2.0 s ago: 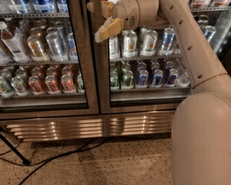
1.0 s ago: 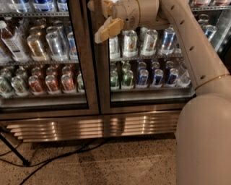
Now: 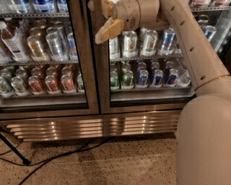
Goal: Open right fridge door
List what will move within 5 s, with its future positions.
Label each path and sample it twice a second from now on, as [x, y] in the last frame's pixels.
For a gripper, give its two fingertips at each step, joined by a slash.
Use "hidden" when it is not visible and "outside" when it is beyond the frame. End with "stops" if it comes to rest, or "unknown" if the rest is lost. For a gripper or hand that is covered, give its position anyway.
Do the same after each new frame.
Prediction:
robot gripper: [97, 40]/[90, 5] [97, 41]/[90, 5] [97, 41]/[90, 4] [97, 41]/[91, 3] [96, 40]/[92, 2] stops

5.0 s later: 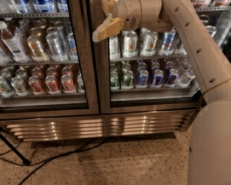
robot gripper: [95, 38]/[92, 0] [93, 38]/[92, 0] [93, 38]/[92, 0] [92, 37]/[92, 0] [91, 37]/[92, 0] [90, 37]/[92, 0] [89, 37]/[92, 0] stops

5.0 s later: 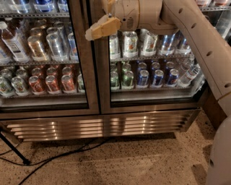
robot gripper: [87, 36]/[92, 0] [87, 36]/[92, 1] [86, 36]/[92, 1] [84, 35]/[92, 1] [81, 32]/[92, 1] [80, 22]/[91, 1] [83, 14]/[91, 1] [84, 12]/[91, 1] [85, 11]/[91, 1] [86, 10]/[91, 1] [88, 8]/[91, 1]

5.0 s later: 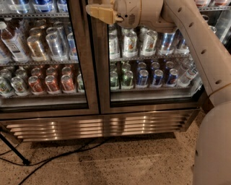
robot gripper: [88, 8]/[91, 1] [89, 6]/[91, 1] [90, 4]/[92, 1] [90, 4]/[92, 1] [89, 4]/[91, 1] [90, 3]/[92, 1] [89, 3]/[91, 1] [89, 3]/[91, 1] stops

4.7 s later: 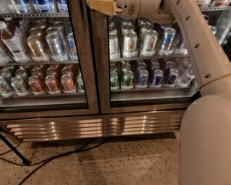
steel-framed glass fridge door: [159, 53] [159, 53] [159, 53] [159, 53] [161, 55] [163, 57] [163, 56] stops
robot gripper: [88, 1]/[91, 0] [88, 1]/[91, 0] [89, 1]/[91, 0] [89, 0]/[92, 0] [88, 0]/[92, 0] [86, 0]/[93, 0] [87, 0]/[94, 0] [88, 0]/[96, 0] stops

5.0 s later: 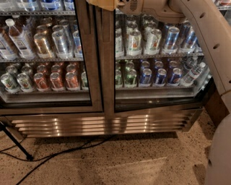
robot gripper: [87, 0]/[96, 0] [86, 7]/[97, 0] [85, 14]/[98, 0] [85, 14]/[98, 0] [84, 14]/[98, 0] [85, 14]/[98, 0] [86, 12]/[99, 0] stops

